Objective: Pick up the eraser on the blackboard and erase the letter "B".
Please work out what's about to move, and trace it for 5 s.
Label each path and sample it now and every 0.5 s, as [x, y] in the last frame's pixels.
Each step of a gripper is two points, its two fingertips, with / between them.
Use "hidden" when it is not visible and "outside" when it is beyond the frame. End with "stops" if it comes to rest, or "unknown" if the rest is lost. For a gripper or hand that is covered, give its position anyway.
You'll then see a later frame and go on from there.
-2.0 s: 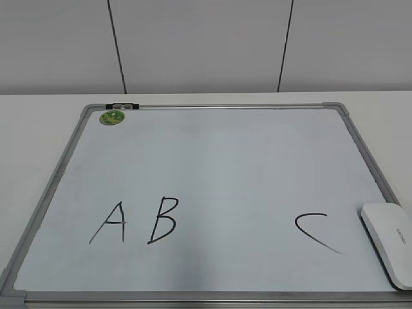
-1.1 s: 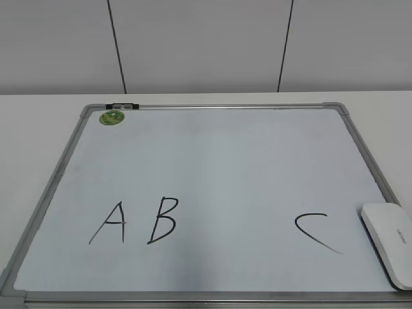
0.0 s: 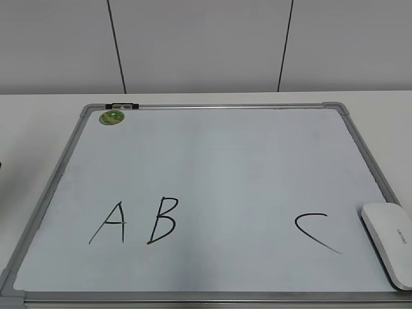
robot's left gripper: outside/[23, 147] [25, 151]/[62, 154] [52, 154]/[81, 156] [59, 158]/[83, 157] [68, 168]/[86, 167] [72, 168]/[85, 167] [75, 169]/[84, 169] [79, 169]/[81, 169] stops

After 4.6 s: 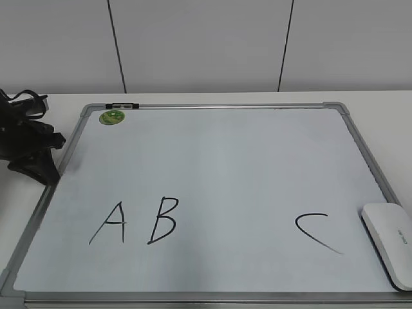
white board eraser: [395, 246] [395, 246] [395, 246] [395, 246] [395, 246] [395, 246] [394, 240] [370, 216] [298, 192] [225, 185] [202, 200]
robot's right gripper: outside outside outside [393, 243]/outside [380, 250]/outside [378, 255]/outside [380, 251]/outside [368, 218]/[403, 211] [287, 173]/[316, 159] [211, 193]/[237, 175] [190, 213]/[212, 191]

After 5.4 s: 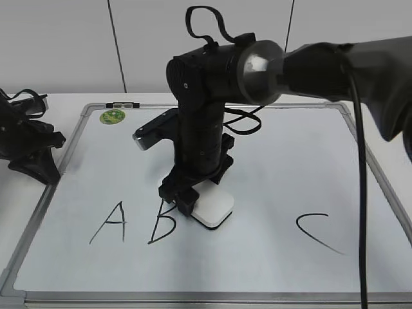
white board eraser: [197, 197] [196, 201] [182, 218] [175, 224] [191, 210] [184, 216] [180, 221] [187, 227] [189, 228] [188, 229] [167, 254]
robot's right gripper: [184, 211]/[205, 189] [185, 215]/[206, 193] [172, 234]/[192, 208] [165, 243]/[184, 214] [189, 221]/[207, 195] [177, 231]/[196, 203] [169, 238]/[188, 209] [183, 249]/[203, 219] [178, 241]/[197, 212] [180, 246]/[199, 216] [161, 273]/[178, 237]

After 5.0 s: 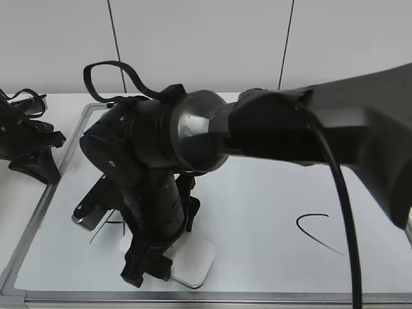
white board eraser: [167, 254] [180, 239] [204, 220] [200, 209] [197, 200] [193, 203] [184, 212] [208, 196] [242, 137] [338, 123] [379, 160]
robot's right gripper: [161, 273]/[178, 237] [177, 258]/[192, 223] [201, 236]/[216, 206] [199, 207]/[215, 180] [188, 215]/[205, 189] [186, 219]/[203, 193] [178, 230]/[194, 201] [202, 210]/[219, 185] [222, 152]/[241, 129] [317, 121]/[344, 107] [360, 163]/[393, 158]

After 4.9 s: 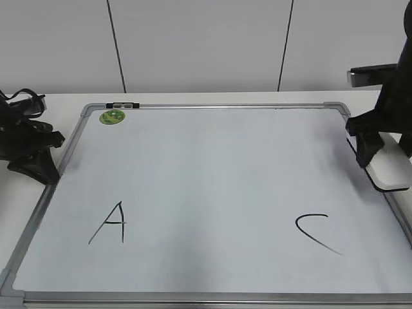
white board eraser: [380, 159] [369, 164] [365, 174] stops
robot's left gripper: [77, 169]/[79, 169] [77, 169]/[79, 169] [77, 169]/[79, 169] [76, 170]/[80, 169] [64, 140]/[83, 137] [4, 61]/[30, 57] outside outside outside outside outside
robot's right gripper: [362, 163]/[395, 157] [351, 166]/[384, 163] [347, 179]/[379, 178] [348, 158]/[385, 155] [343, 99]/[379, 97] [381, 35]/outside outside outside outside outside outside

